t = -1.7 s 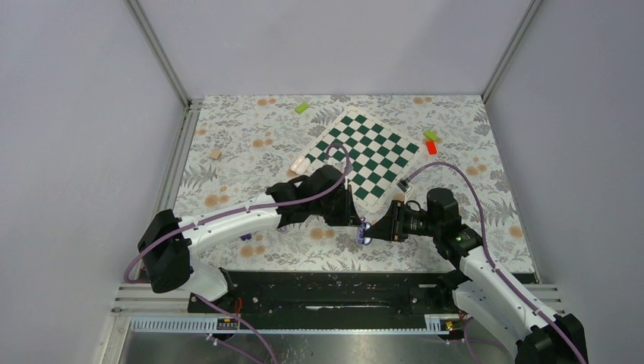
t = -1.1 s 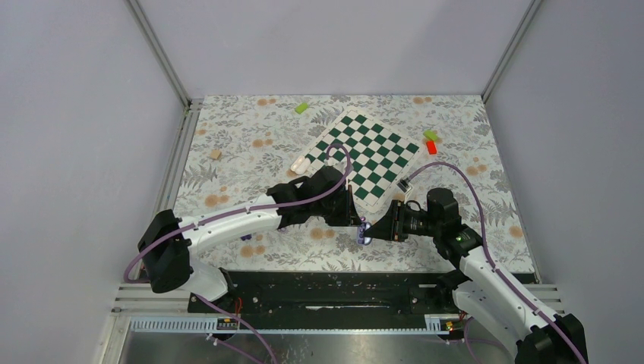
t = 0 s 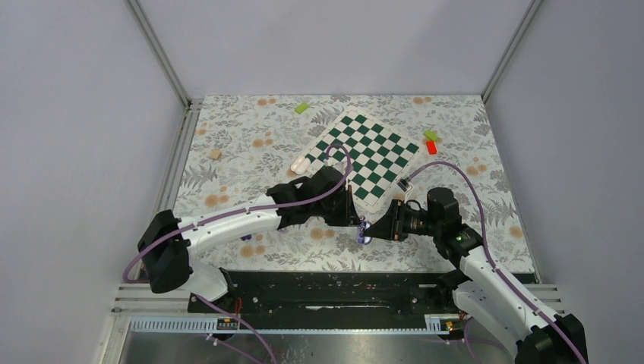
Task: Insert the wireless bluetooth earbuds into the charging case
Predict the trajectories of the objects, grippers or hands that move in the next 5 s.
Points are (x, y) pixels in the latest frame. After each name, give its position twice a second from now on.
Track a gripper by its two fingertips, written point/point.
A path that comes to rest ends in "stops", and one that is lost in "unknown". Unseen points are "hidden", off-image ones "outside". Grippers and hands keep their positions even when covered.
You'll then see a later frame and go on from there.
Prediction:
purple charging case: (364, 233) (363, 232) (369, 229) (380, 230) (384, 233) (384, 233) (384, 234) (384, 234) (383, 233) (379, 229) (375, 226)
small purple earbud: (361, 221) (360, 220) (357, 218) (355, 226) (355, 233) (357, 235) (358, 235) (358, 235) (358, 228) (360, 217) (363, 220)
robot's left gripper: (359, 223)/(360, 223) (356, 219)/(357, 219) (355, 220)/(356, 221) (354, 220)/(354, 220) (354, 231)/(355, 231) (354, 234)/(357, 234) (354, 235)/(357, 234) (355, 234)/(357, 234) (355, 231)/(356, 230) (354, 215)/(355, 215) (357, 222)/(357, 222)
robot's right gripper: (364, 233)/(367, 233) (364, 232)/(367, 232) (367, 230)/(370, 230) (381, 231)/(386, 232) (383, 231)/(388, 232) (383, 232)/(388, 234) (383, 232)/(388, 233) (382, 233)/(387, 234) (382, 233)/(387, 235) (376, 225)/(380, 226) (374, 226)/(378, 226)

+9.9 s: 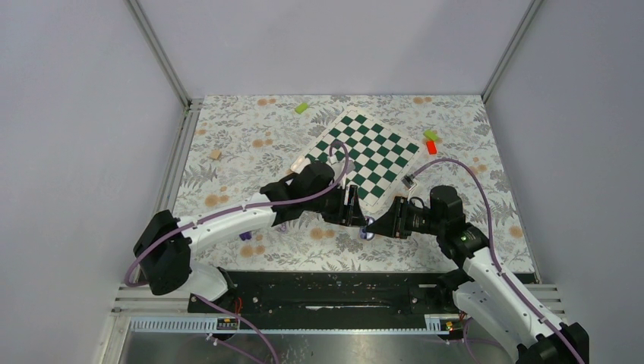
robot's left gripper: (354, 222)/(367, 224) (349, 217)/(367, 221) (344, 212)/(361, 214) (343, 211)/(360, 213) (341, 210)/(358, 210) (324, 210)/(343, 209) (284, 218)/(303, 213) (274, 223)/(286, 218) (275, 223)/(287, 217) (276, 225)/(289, 219) (289, 229)/(301, 223)

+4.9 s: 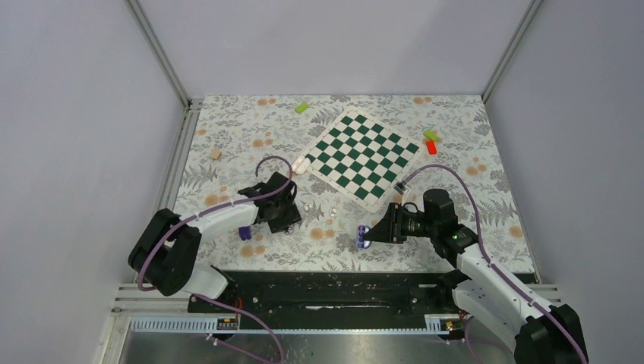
robot's left gripper: (287, 228)/(299, 222) (294, 225)/(308, 221) (290, 227)/(303, 225) (289, 235)/(302, 231) (296, 237)/(307, 231) (290, 229)/(301, 223) (299, 224)/(313, 225) (302, 229)/(312, 231) (302, 229)/(310, 231) stops

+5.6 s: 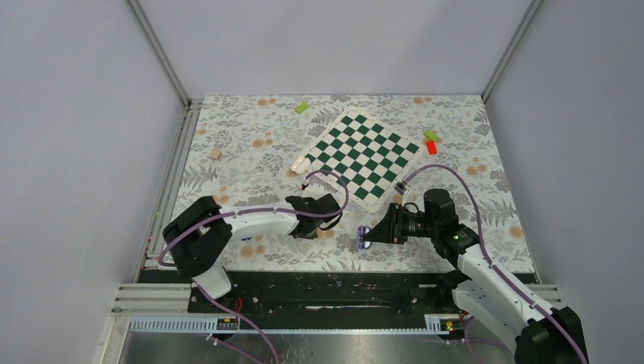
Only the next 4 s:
purple charging case: (363, 237) (363, 237) (363, 236) (363, 236) (363, 236) (363, 235) (361, 229) stops
small purple earbud: (361, 232) (361, 232) (361, 231) (361, 231) (361, 231) (361, 230) (359, 224) stops
robot's left gripper: (299, 230)/(304, 231) (298, 228)/(306, 229) (297, 234)/(304, 236) (298, 231)/(304, 232) (301, 228)/(303, 229) (302, 223)/(305, 224) (327, 228)/(329, 228) (342, 238)/(344, 237) (339, 230)/(341, 230)
robot's right gripper: (364, 237)/(367, 238) (364, 237)/(367, 237) (364, 237)/(366, 237) (364, 237)/(366, 237) (364, 237)/(366, 237) (364, 237)/(366, 238) (362, 229)/(365, 229) (357, 219)/(360, 219) (359, 226)/(362, 227)

